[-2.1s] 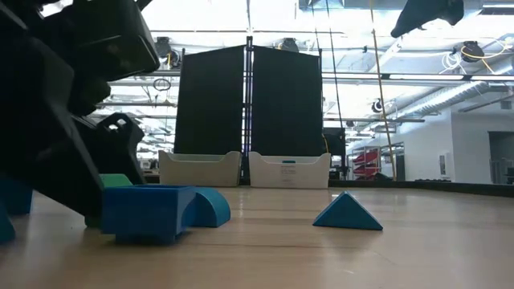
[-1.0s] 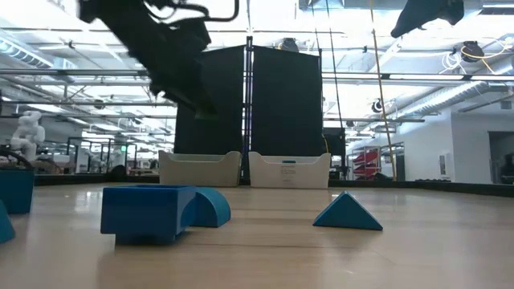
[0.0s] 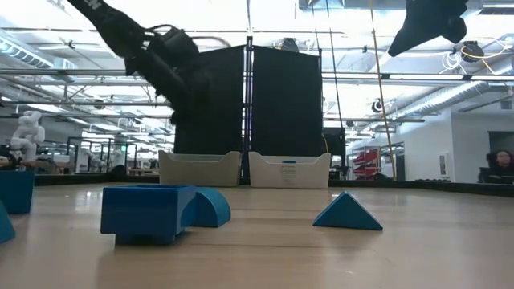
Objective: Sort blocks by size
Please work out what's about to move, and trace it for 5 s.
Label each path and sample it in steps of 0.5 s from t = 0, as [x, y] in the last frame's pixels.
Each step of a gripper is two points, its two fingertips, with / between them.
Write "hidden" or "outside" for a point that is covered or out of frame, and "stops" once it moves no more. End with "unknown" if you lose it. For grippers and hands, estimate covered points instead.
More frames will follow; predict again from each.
blue triangular block: [347, 214] [347, 214] [347, 214] [347, 214] [347, 214] [347, 214] [347, 214] [346, 212] [310, 157] [240, 120] hidden
robot's left gripper: [211, 124]/[220, 115] [264, 84]/[259, 67] [308, 98]/[297, 73] [361, 119]/[363, 97] [362, 142]/[363, 124] [362, 152]/[364, 135] [382, 197]/[391, 184] [365, 225]/[368, 224] [333, 165]/[338, 159] [235, 100]/[240, 99] [202, 129]/[207, 129]

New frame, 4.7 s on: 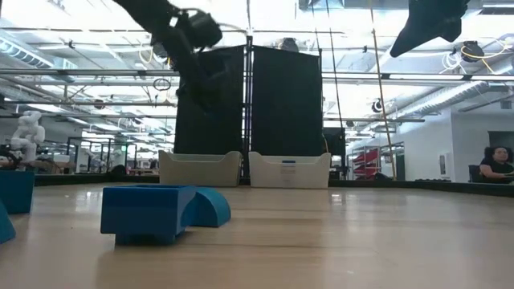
blue half-round block: [200, 207] [200, 207] [200, 207] [204, 207] [210, 208] [216, 208] [219, 208] [220, 208] [216, 206] [209, 171] hidden
robot's left gripper: [214, 107]/[218, 107] [203, 130]/[211, 129] [210, 113]/[209, 93] [217, 93]/[197, 64] [210, 148]/[183, 136] [221, 196]/[197, 200] [237, 180]/[217, 173] [257, 198]/[255, 188] [235, 233]/[235, 234] [230, 191]/[233, 184] [217, 117]/[222, 116]

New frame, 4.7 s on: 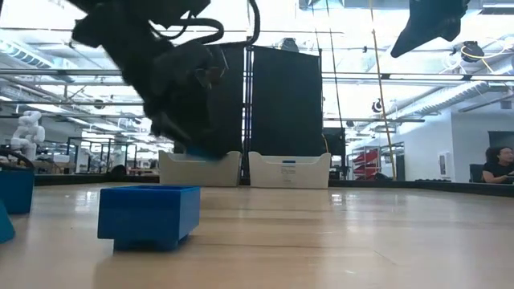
blue rectangular block: [13, 193] [13, 193] [13, 193] [13, 193] [13, 193] hidden hidden hidden [177, 138] hidden hidden
robot's left gripper: [221, 149]/[227, 145] [203, 121]/[209, 121] [190, 134]/[200, 134] [172, 129]/[172, 110] [66, 109]/[74, 78] [32, 192]/[37, 189] [23, 215]/[32, 216] [112, 167]/[113, 166] [216, 100]/[216, 100] [203, 121]/[206, 122] [223, 116]/[223, 104]

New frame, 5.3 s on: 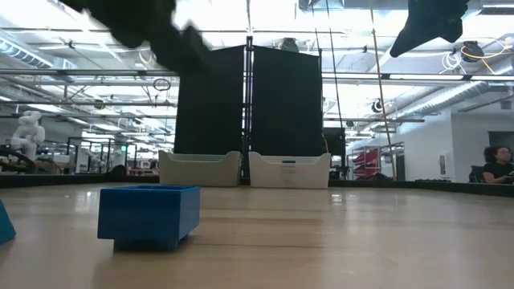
blue studded plastic brick: [149, 217] [149, 217] [149, 217] [150, 217] [158, 205] [185, 146] [200, 109] [194, 127] [188, 160] stops
robot's left gripper: [220, 59]/[203, 38] outside [234, 71]/outside [234, 153]/[213, 116] [201, 230]/[185, 236] [196, 200]/[192, 197] [212, 92]/[218, 93] [188, 122]/[195, 123] [201, 130]/[211, 123] [155, 117]/[157, 92] [60, 67]/outside

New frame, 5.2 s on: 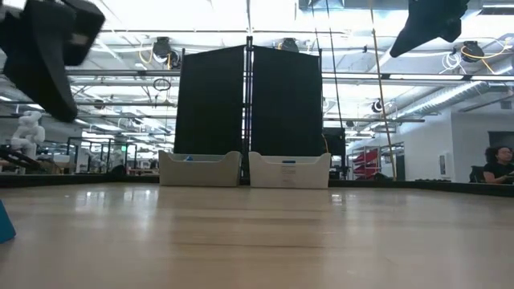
teal-blue wooden block: [2, 222] hidden hidden hidden [68, 183] [238, 98] [213, 114] [215, 159] hidden hidden hidden
robot's left gripper: [81, 93]/outside [45, 117]/outside [46, 229]/outside outside [183, 173]/[145, 182] [257, 96]/[260, 97] [221, 106]/[225, 106] [224, 121]/[230, 120] [231, 57]/[238, 40] outside outside
robot's right gripper: [391, 55]/[391, 55] [389, 53]/[389, 53] [390, 54]/[390, 54] [390, 54]/[390, 54] [390, 54]/[390, 54] [390, 54]/[390, 54] [389, 53]/[389, 53] [386, 51]/[387, 52] [392, 47]/[393, 48] outside outside

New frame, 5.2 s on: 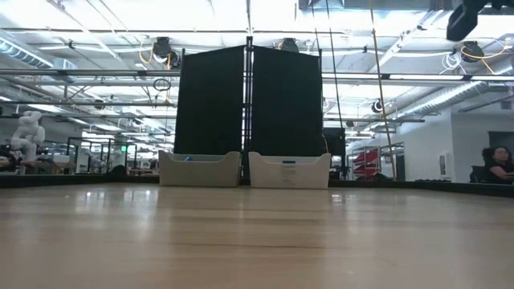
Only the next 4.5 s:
robot's left gripper: outside outside [130, 14]/outside [136, 55]/[127, 29] [135, 68]/[126, 44] stops
robot's right gripper: outside [433, 0]/[428, 5] [428, 19]/[424, 24] [425, 47]/[421, 51] [419, 62]/[416, 65] stops

